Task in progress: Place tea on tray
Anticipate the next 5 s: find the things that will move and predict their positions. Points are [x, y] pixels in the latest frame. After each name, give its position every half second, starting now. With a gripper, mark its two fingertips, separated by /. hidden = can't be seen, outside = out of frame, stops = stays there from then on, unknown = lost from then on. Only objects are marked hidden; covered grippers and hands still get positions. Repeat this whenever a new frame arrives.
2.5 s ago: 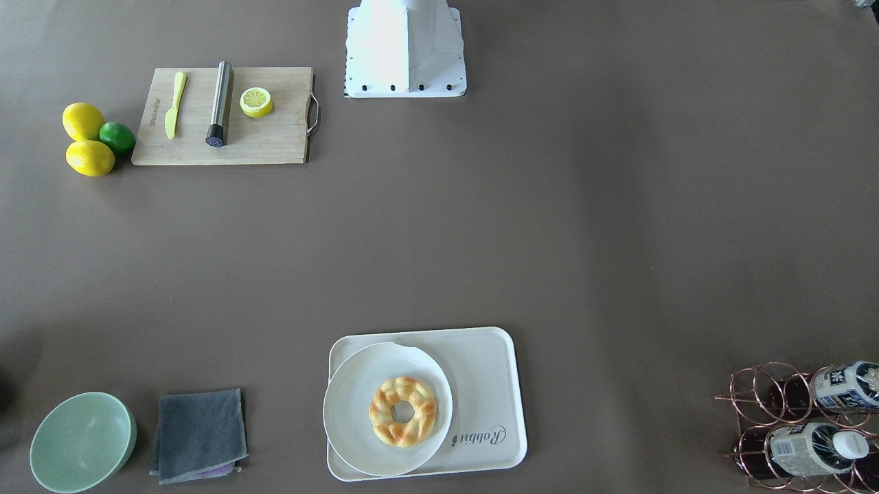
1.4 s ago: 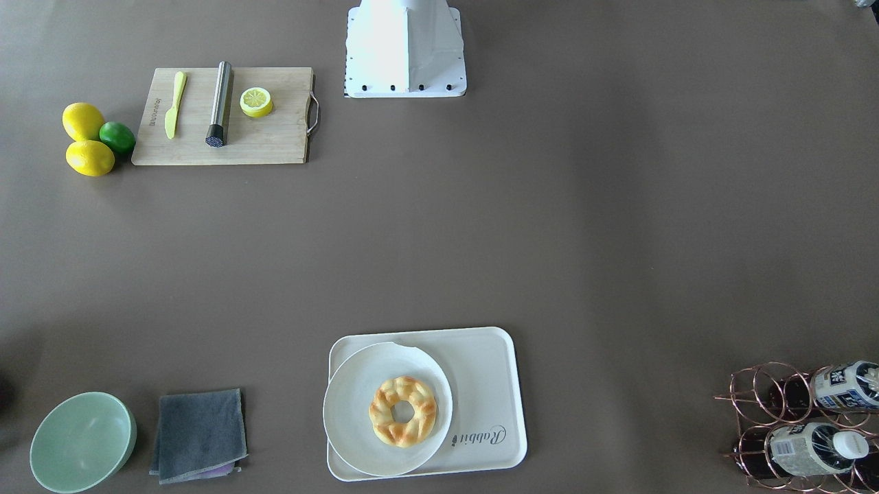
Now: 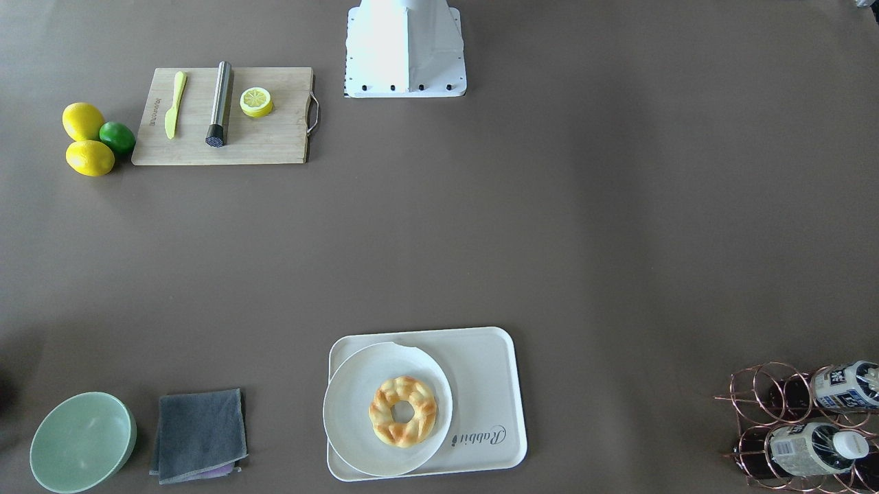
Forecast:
tea bottle with white cap: [824, 391] [824, 391] [824, 391] [824, 391] [824, 391] [824, 391] [824, 391] [824, 391] [827, 390] [846, 384] [865, 378]

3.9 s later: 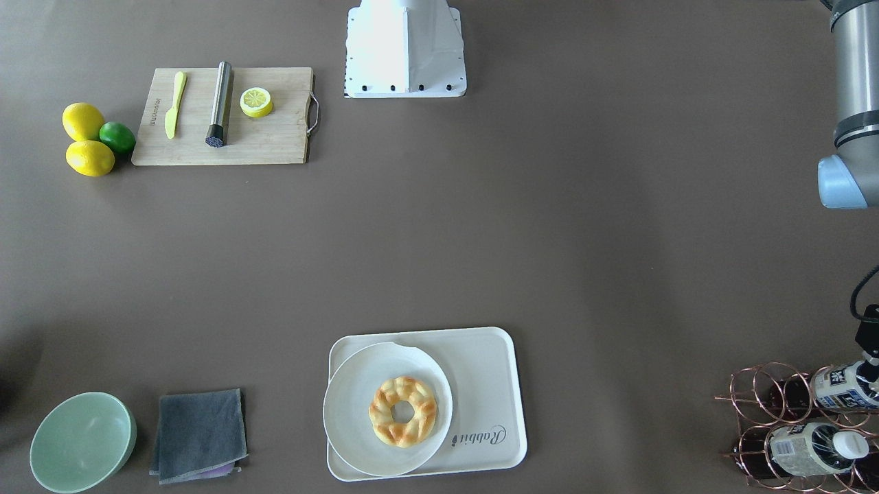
tea bottle with white cap: [824, 391] [843, 385] [862, 378] [871, 352] [849, 294] [633, 241] [531, 218] [463, 202] [423, 193] stops
robot's left gripper: outside outside outside outside outside/[858, 189] [660, 207]/[636, 191] [491, 187]/[472, 174] [433, 166]/[417, 155] [428, 168]/[412, 157] [428, 167]/[411, 155] [458, 167]/[411, 135]

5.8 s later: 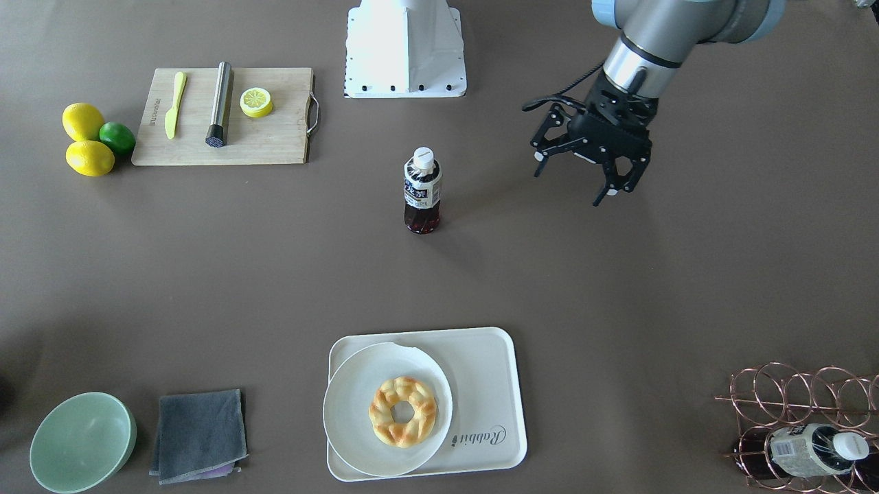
tea bottle with white cap: [423, 193] [423, 193] [423, 193] [423, 193] [423, 193] [423, 193] [423, 193] [423, 193] [423, 193] [437, 230] [454, 271]
robot's left gripper: [711, 207]/[651, 187] outside/[857, 172] outside outside outside outside outside outside outside outside outside
robot's right gripper: outside [7, 169]/outside [190, 160]/[132, 211] [349, 143]/[303, 188] [418, 122]/[376, 159] [439, 123]/[398, 156] [450, 138]/[410, 168] [447, 151]/[408, 178] [442, 159]/[414, 179] [440, 164]/[423, 175] [449, 198]/[428, 209]

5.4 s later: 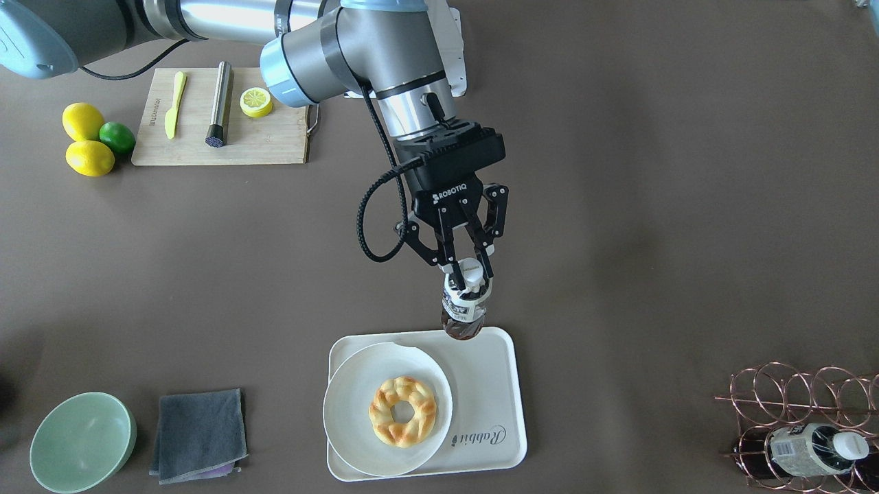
tea bottle with white cap: [466, 301] [479, 359] [485, 373] [487, 366] stops
robot's right gripper: [487, 279]/[463, 290] [512, 370]/[487, 380] [516, 376]/[492, 386] [519, 364]/[496, 374] [517, 363]/[493, 373] [544, 345]/[478, 369] [512, 301]/[437, 328] [249, 239]/[175, 249] [14, 210]/outside outside outside

